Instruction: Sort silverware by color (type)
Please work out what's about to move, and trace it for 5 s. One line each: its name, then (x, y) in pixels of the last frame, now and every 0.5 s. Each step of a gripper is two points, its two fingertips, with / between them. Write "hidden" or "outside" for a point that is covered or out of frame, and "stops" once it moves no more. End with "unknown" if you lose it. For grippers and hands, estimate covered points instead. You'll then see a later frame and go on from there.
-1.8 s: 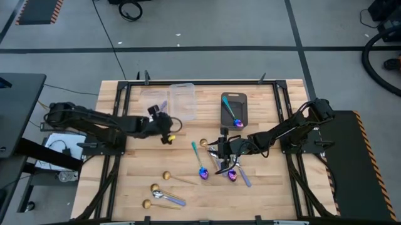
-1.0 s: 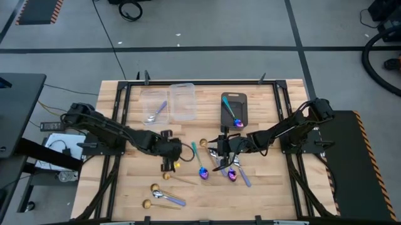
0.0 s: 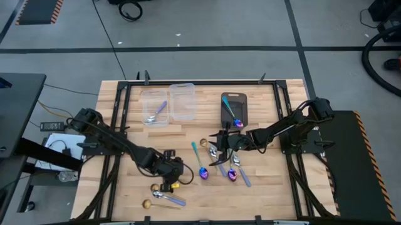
gold spoon: (178, 178) (178, 178) (178, 178) (178, 178) hidden hidden hidden hidden (183, 114) (184, 106) (183, 102)
robot's left gripper: (178, 170)/(177, 179) (176, 171)/(176, 179) (179, 172)/(178, 181) (175, 174)/(174, 181) (174, 175)/(174, 176) (174, 169)/(174, 170) (172, 152)/(172, 152) (172, 124)/(173, 124) (178, 117)/(178, 117) (181, 109)/(181, 109) (181, 102)/(181, 103)
robot's right gripper: (209, 141)/(209, 136) (209, 133)/(211, 128) (208, 136)/(209, 131) (208, 138)/(209, 133) (208, 138)/(209, 132) (207, 138)/(208, 133) (208, 140)/(209, 135) (209, 144)/(210, 139) (209, 145)/(210, 140) stops

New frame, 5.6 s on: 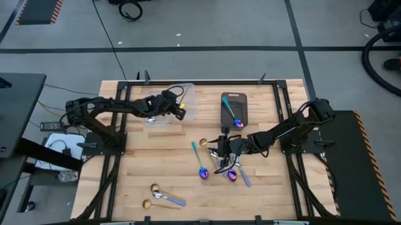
robot's left gripper: (180, 105)/(180, 106) (179, 107)/(180, 108) (180, 103)/(184, 107) (191, 123)/(193, 128) (184, 156)/(184, 162) (178, 167)/(178, 173) (171, 180)/(171, 187) (167, 186)/(167, 191) (164, 189)/(164, 195) stops

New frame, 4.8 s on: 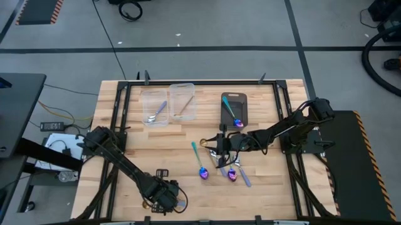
gold spoon: hidden hidden hidden hidden (173, 150) (175, 139) (183, 121) (183, 111) (180, 103) stops
robot's left gripper: (165, 190)/(164, 195) (165, 189)/(165, 191) (165, 178)/(165, 178) (168, 167)/(168, 167) (169, 153)/(169, 153) (174, 140)/(174, 140) (183, 123)/(183, 123) (189, 108)/(189, 108) (181, 102)/(181, 102) (178, 103)/(179, 103) (178, 105)/(180, 106)
robot's right gripper: (205, 147)/(205, 141) (205, 147)/(205, 141) (207, 149)/(207, 143) (208, 150)/(209, 145) (208, 149)/(209, 144) (209, 154)/(209, 148) (209, 154)/(209, 148) (209, 154)/(209, 148) (208, 152)/(208, 146) stops

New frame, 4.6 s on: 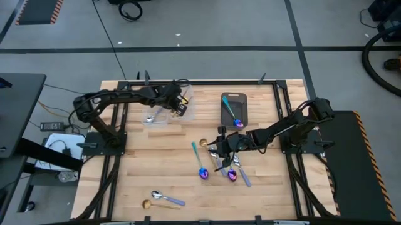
robot's left gripper: (178, 105)/(178, 105) (177, 104)/(180, 106) (182, 104)/(186, 108) (187, 134)/(188, 140) (181, 158)/(182, 164) (172, 176)/(173, 182) (170, 189)/(171, 195) (164, 200)/(166, 206) (156, 205)/(158, 212) (155, 204)/(156, 209) (155, 205)/(155, 206)
robot's right gripper: (208, 150)/(207, 145) (208, 150)/(208, 145) (209, 149)/(209, 143) (209, 148)/(209, 143) (208, 146)/(208, 140) (205, 142)/(206, 137) (206, 145)/(207, 140) (206, 145)/(207, 140) (204, 141)/(205, 136) (204, 142)/(204, 137) (204, 144)/(205, 139)

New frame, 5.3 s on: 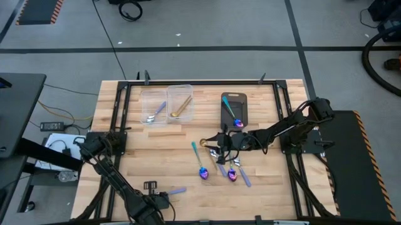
gold spoon: (159, 202) hidden hidden hidden (176, 125) (186, 112) (189, 104) (178, 99) (178, 99) (180, 102) (180, 103)
robot's left gripper: (155, 203)/(155, 204) (157, 193)/(157, 193) (167, 163)/(167, 164) (170, 141)/(170, 142) (175, 125)/(175, 126) (184, 113)/(184, 113) (189, 108)/(189, 108) (178, 99)/(178, 99) (179, 104)/(179, 104) (178, 106)/(180, 107) (179, 104)/(182, 107)
robot's right gripper: (205, 146)/(205, 141) (206, 148)/(206, 142) (210, 153)/(211, 148) (210, 155)/(211, 150) stops

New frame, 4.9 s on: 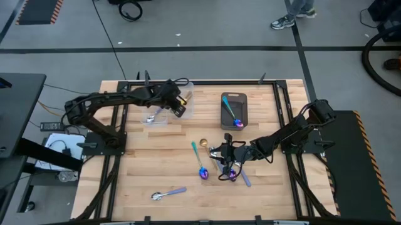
robot's left gripper: (179, 103)/(182, 106) (181, 113)/(184, 116) (181, 146)/(182, 150) (177, 158)/(178, 163) (176, 169)/(177, 174) (175, 184)/(176, 189) (170, 190)/(171, 195) (168, 190)/(169, 198) (166, 191)/(168, 198) (166, 189)/(167, 194) (167, 183)/(167, 184)
robot's right gripper: (210, 157)/(210, 152) (210, 157)/(211, 152) (210, 156)/(211, 151) (210, 154)/(211, 149) (209, 152)/(210, 146) stops

